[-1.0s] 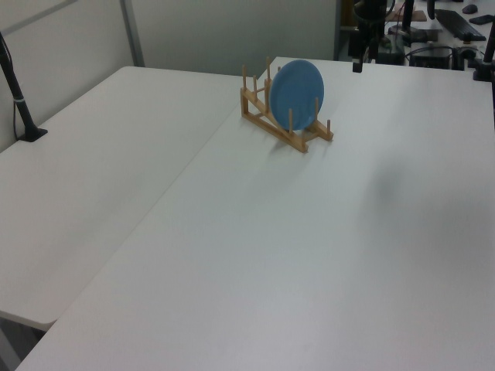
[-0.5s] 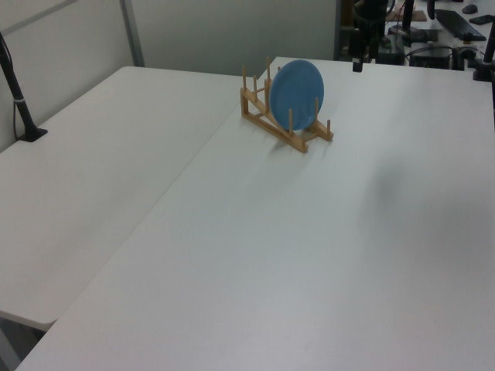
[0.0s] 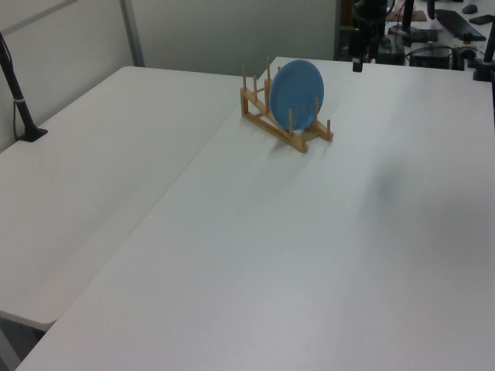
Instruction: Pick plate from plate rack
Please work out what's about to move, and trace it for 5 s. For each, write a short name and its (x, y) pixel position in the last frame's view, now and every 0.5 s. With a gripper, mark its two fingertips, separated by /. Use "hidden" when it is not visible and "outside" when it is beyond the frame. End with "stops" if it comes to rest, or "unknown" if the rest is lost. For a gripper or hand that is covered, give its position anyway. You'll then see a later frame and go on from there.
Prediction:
blue plate: (296, 95) (296, 95) (296, 95) (296, 95) (296, 95) (296, 95) (296, 95) (296, 91) (294, 84) (290, 66) (284, 68)
gripper: (373, 59)/(358, 72) (371, 59)/(357, 71) (364, 56)/(351, 69) (325, 42)/(318, 59) (303, 31)/(301, 53) (299, 38)/(303, 60) (295, 51)/(299, 67) (294, 56)/(295, 60) (294, 53)/(294, 55) (295, 27)/(295, 29) (293, 35)/(293, 37)

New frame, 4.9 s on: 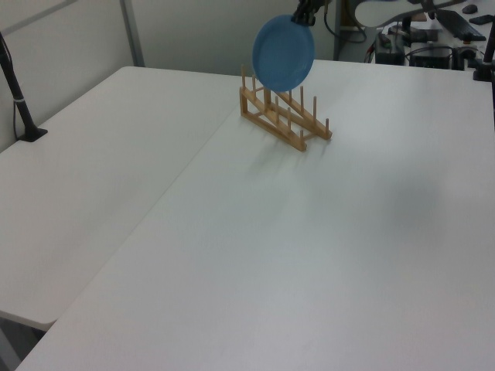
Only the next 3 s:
blue plate: (283, 53) (286, 105) (328, 161) (348, 185) (352, 189) stops
gripper: (294, 21)/(294, 24) (298, 78)/(297, 79) (345, 140)/(344, 141) (359, 163)/(358, 164) (364, 157)/(361, 166) (360, 84)/(353, 97) (377, 57)/(371, 72)

